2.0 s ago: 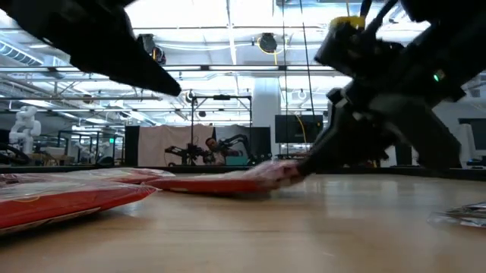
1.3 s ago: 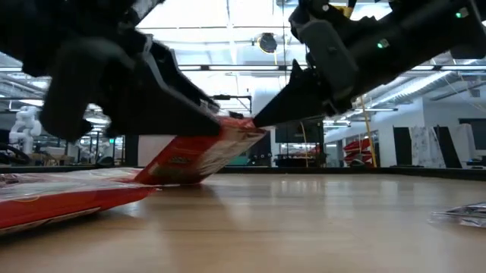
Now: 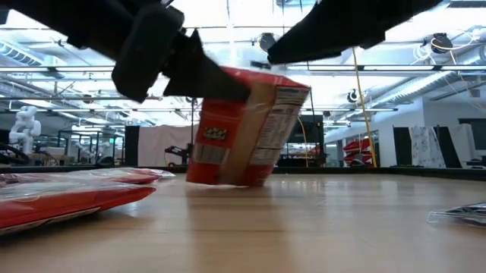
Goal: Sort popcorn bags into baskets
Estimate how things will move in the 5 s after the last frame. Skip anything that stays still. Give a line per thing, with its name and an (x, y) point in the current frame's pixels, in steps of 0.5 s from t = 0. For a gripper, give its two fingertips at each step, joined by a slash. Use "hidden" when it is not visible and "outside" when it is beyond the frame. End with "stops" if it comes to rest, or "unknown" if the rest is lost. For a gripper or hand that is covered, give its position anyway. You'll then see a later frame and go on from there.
red popcorn bag: (246, 127) (270, 114) (278, 114) (286, 104) (294, 94) (296, 92) (301, 107) (310, 114) (297, 117) (272, 123) (263, 138)
robot's left gripper: (247, 93)/(248, 94) (272, 65)/(273, 66) (270, 60)/(272, 60) (222, 36)/(222, 35) (199, 64)/(201, 61) (221, 61)/(225, 56) (235, 66)/(250, 54) (274, 50)/(284, 38) (286, 65)/(287, 64) (244, 77)/(238, 79) (189, 126)/(169, 151)
robot's right gripper: (269, 59)/(270, 65) (273, 103)/(273, 101) (280, 98)/(280, 97) (295, 49)/(295, 50) (292, 61)/(293, 61) (293, 56)/(294, 58) (306, 81)/(307, 84) (307, 83)/(307, 84) (320, 78)/(319, 82) (409, 61)/(379, 91) (332, 97)/(327, 111)

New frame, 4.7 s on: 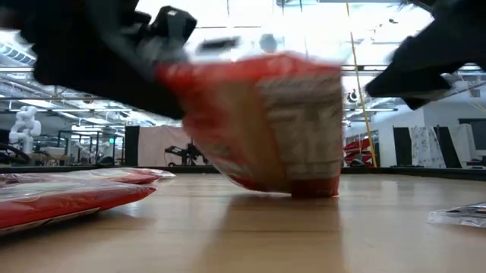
red popcorn bag: (262, 125) (263, 146) (265, 167) (266, 187) (264, 184) (262, 181) (262, 181) (263, 177) (267, 153) (276, 130) (279, 120)
robot's left gripper: (212, 106)/(185, 118) (179, 123)/(175, 140) (203, 106)/(197, 93) (212, 186)/(211, 186) (207, 165)/(211, 166) (220, 147)/(234, 142) (219, 180)/(245, 171) (232, 180)/(233, 180) (245, 104)/(245, 103) (252, 69)/(252, 69) (259, 52)/(260, 49)
robot's right gripper: (380, 68)/(362, 92) (316, 120)/(315, 130) (334, 168)/(337, 174) (343, 175)/(344, 178) (342, 167)/(343, 169) (319, 147)/(325, 151) (327, 148)/(333, 152) (325, 141)/(330, 146) (309, 104)/(314, 112) (301, 128)/(307, 142) (307, 140)/(307, 141)

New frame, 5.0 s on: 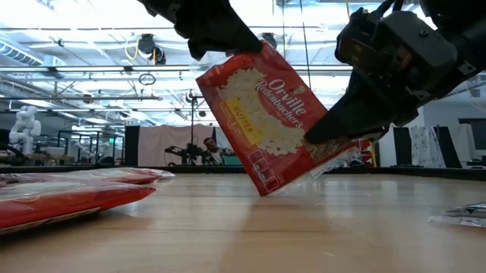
red popcorn bag: (279, 120) (275, 116) (261, 115) (248, 114) hidden hidden hidden hidden hidden hidden hidden
robot's left gripper: (259, 52)/(260, 49) (243, 59)/(246, 36) (254, 84)/(255, 73) (200, 63)/(200, 60) outside outside outside outside outside outside (20, 14)/outside
robot's right gripper: (307, 140)/(307, 141) (305, 137)/(305, 138) (305, 137)/(305, 138) (307, 105)/(308, 114) (316, 103)/(315, 114) (317, 105)/(316, 115) (316, 105)/(316, 115) (316, 105)/(316, 115) (316, 105)/(316, 116) (317, 105)/(316, 116) (325, 85)/(323, 104)

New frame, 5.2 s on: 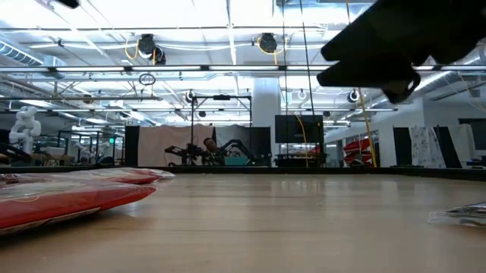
red popcorn bag: (478, 215) (478, 215) (478, 215) (476, 216) (473, 217) (455, 214) (376, 196) (309, 169) (296, 204) (296, 214) (296, 214)
robot's left gripper: (80, 7)/outside outside outside outside (217, 2)/outside (221, 8)/outside (217, 3)/outside (203, 60)/(208, 52) (179, 74)/(179, 56) (195, 78)/(192, 56) (231, 152)/(235, 150)
robot's right gripper: (323, 57)/(320, 81) outside outside outside outside outside (424, 137)/(423, 137) (311, 98)/(311, 98) (281, 76)/(281, 76) (357, 63)/(351, 78) (436, 95)/(380, 125)

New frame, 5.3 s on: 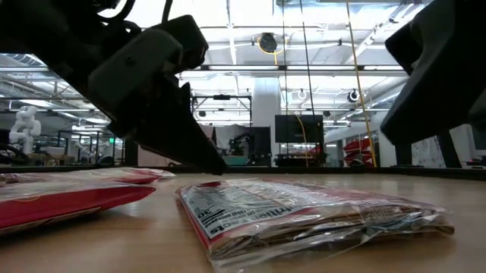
red popcorn bag: (296, 214) (292, 214) (289, 214) (279, 207) (255, 191) (232, 175) (200, 149) (197, 149) (204, 100) (216, 57) (224, 36)
robot's left gripper: (220, 169)/(223, 170) (212, 181)/(215, 182) (211, 182)/(214, 183) (211, 183)/(215, 184) (211, 180)/(215, 181) (203, 95)/(200, 90) (189, 84)/(181, 77) (209, 131)/(210, 139) (216, 60)/(216, 60) outside outside
robot's right gripper: (475, 135)/(395, 141) outside/(405, 159) (438, 209)/(354, 175) (389, 213)/(351, 188) (339, 195)/(337, 193) (284, 165)/(284, 165) (246, 117)/(246, 117) (236, 115)/(236, 115) (257, 14)/(257, 20) (270, 49)/(271, 61) (252, 55)/(254, 60)

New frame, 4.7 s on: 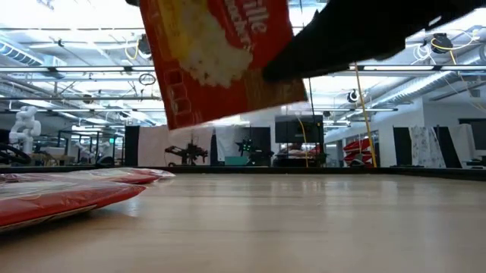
red popcorn bag: (222, 42) (226, 32) (229, 39) (227, 52) (222, 68) (218, 66) (234, 46) (246, 48) (249, 35) (252, 32) (250, 37)
robot's left gripper: outside outside outside outside outside outside outside outside/(222, 22) outside/(234, 61) (243, 29)/(242, 54) (246, 40)/(246, 46)
robot's right gripper: (264, 80)/(266, 84) (252, 56)/(252, 56) (252, 56)/(252, 57) (262, 93)/(263, 94) (236, 86)/(238, 87) (222, 86)/(223, 88) (247, 64)/(248, 66) (251, 63)/(251, 65) (253, 40)/(253, 43) (253, 40)/(253, 43) (255, 45)/(256, 53)

